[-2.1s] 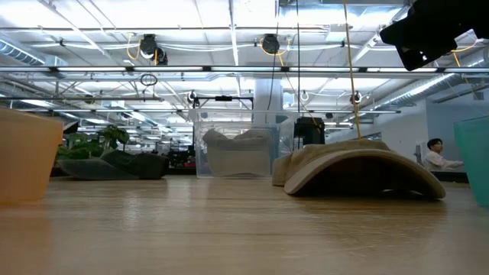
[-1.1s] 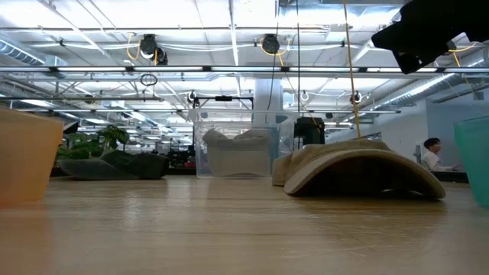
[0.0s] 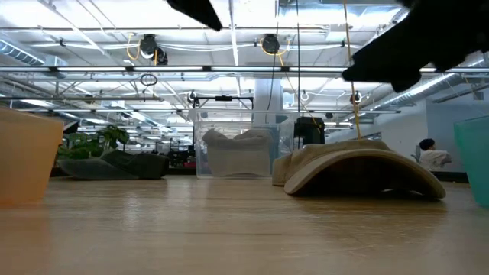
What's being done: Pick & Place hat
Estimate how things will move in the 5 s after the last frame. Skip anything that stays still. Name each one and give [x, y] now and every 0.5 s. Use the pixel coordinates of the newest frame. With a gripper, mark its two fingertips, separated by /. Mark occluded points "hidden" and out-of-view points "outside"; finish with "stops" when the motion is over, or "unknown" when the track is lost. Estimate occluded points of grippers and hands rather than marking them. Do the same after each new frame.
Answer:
tan baseball cap: [358, 169] [358, 169] [358, 169] [354, 162] [318, 112] [283, 63] [261, 48] [257, 58] [251, 67] [234, 78] [223, 85]
robot's left gripper: [221, 26]/[221, 25] [221, 3]/[221, 2] outside outside outside outside outside [201, 22]/[201, 21] [202, 32]/[203, 31] [203, 31]/[203, 30] [198, 50]/[199, 50]
robot's right gripper: [355, 61]/[348, 73] [324, 110]/[324, 115] [333, 128]/[333, 133] [355, 164]/[358, 168] [342, 152]/[341, 154] [281, 58]/[281, 58] [273, 21]/[273, 21] [262, 48]/[262, 48] [263, 26]/[263, 26] [241, 51]/[241, 51] [216, 54]/[216, 54]

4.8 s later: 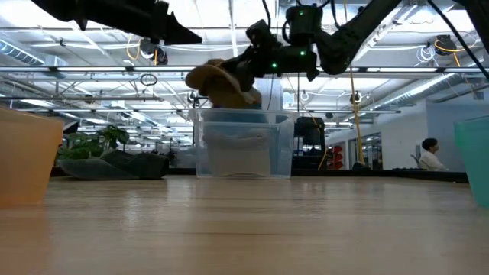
tan baseball cap: [224, 86] [221, 84] [218, 82] [216, 83] [213, 83] [212, 83] [211, 83] [210, 84] stops
robot's left gripper: [201, 38]/[202, 38] [196, 56]/[196, 56] [198, 52]/[199, 51] [198, 52]/[199, 51] [198, 52]/[199, 52] [198, 52]/[199, 52] [198, 53]/[198, 53] [198, 53]/[198, 53] [197, 55]/[199, 54] [206, 73]/[207, 73] [206, 73]/[206, 73]
robot's right gripper: [224, 62]/[224, 62] [214, 42]/[214, 42] [214, 49]/[214, 49] [218, 58]/[218, 58] [212, 55]/[212, 55] [212, 55]/[212, 55] [213, 56]/[213, 56] [220, 63]/[220, 63] [206, 55]/[206, 55] stops

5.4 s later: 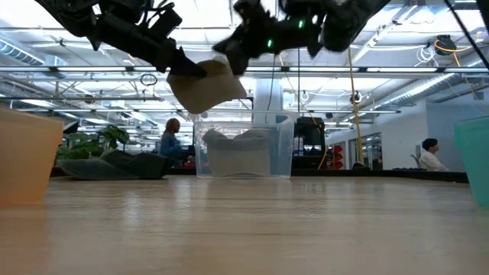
tan baseball cap: [206, 85] [223, 63] [239, 106] [235, 120] [231, 133] [231, 133] [231, 134] stops
robot's left gripper: [206, 71]/[206, 71] [220, 52]/[220, 53] [239, 93]/[239, 94] [237, 95]/[238, 100] [216, 85]/[218, 93] [201, 53]/[203, 53] [202, 51]/[203, 51] [198, 62]/[198, 62] [197, 63]/[198, 63] [200, 61]/[200, 61] [208, 49]/[208, 49]
robot's right gripper: [212, 48]/[213, 48] [262, 26]/[264, 25] [287, 53]/[287, 52] [287, 51]/[288, 50] [287, 52]/[288, 51] [271, 64]/[272, 64] [235, 106]/[237, 105] [251, 124]/[253, 124] [255, 126]/[257, 125] [235, 79]/[237, 79] [237, 132]/[239, 132]

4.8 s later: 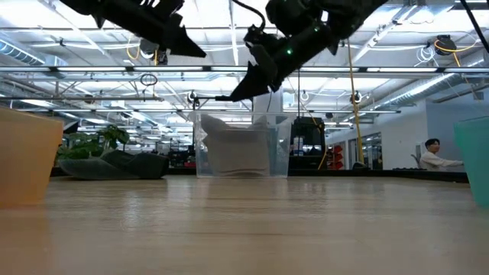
dark green baseball cap: [114, 166] [114, 166] [114, 166] [114, 166] [114, 166] [114, 166] [113, 166] [109, 167] [103, 167] [98, 167] [92, 166]
robot's left gripper: [205, 55]/[205, 55] [208, 49]/[208, 48] [205, 56]/[206, 56] [197, 71]/[197, 71] [139, 99]/[135, 98] [116, 129]/[99, 130] [114, 148]/[97, 151] [118, 149]/[102, 154] [108, 158]/[89, 161] [108, 158]/[92, 162] [88, 156]/[86, 157]
robot's right gripper: [233, 98]/[234, 98] [237, 140]/[239, 139] [238, 143]/[240, 143] [263, 102]/[263, 102] [299, 82]/[298, 83] [299, 79]/[298, 80] [300, 85]/[299, 86] [300, 85]/[299, 85] [300, 88]/[300, 89] stops

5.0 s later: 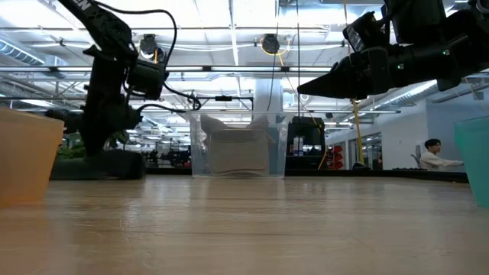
dark green baseball cap: [92, 166] [109, 108] [107, 72] [55, 42] [0, 40] [4, 60] [10, 67] [9, 87] [7, 108] [6, 116] [6, 115]
robot's left gripper: [88, 156]/[86, 157] [101, 97]/[101, 97] [108, 56]/[108, 55] [38, 13]/[38, 13] outside outside outside outside outside outside outside
robot's right gripper: [300, 89]/[299, 90] [300, 89]/[299, 90] [300, 90]/[300, 90] [299, 88]/[299, 88] [298, 82]/[298, 82] [295, 74]/[295, 74] [293, 75]/[293, 75] [293, 75]/[293, 76] [293, 80]/[294, 80] [294, 85]/[294, 85] [295, 85]/[295, 86]

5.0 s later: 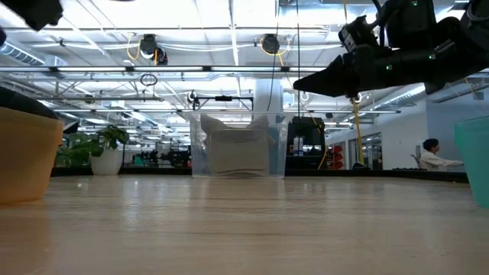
dark green baseball cap: [6, 115] [6, 115] [6, 115] [9, 111] [27, 112] [34, 110] [37, 110] [40, 109] [44, 109] [38, 110] [32, 112]
orange plastic bin: [28, 156] [28, 156] [28, 156] [28, 156] [41, 155] [45, 155] [47, 155] [49, 155] stops

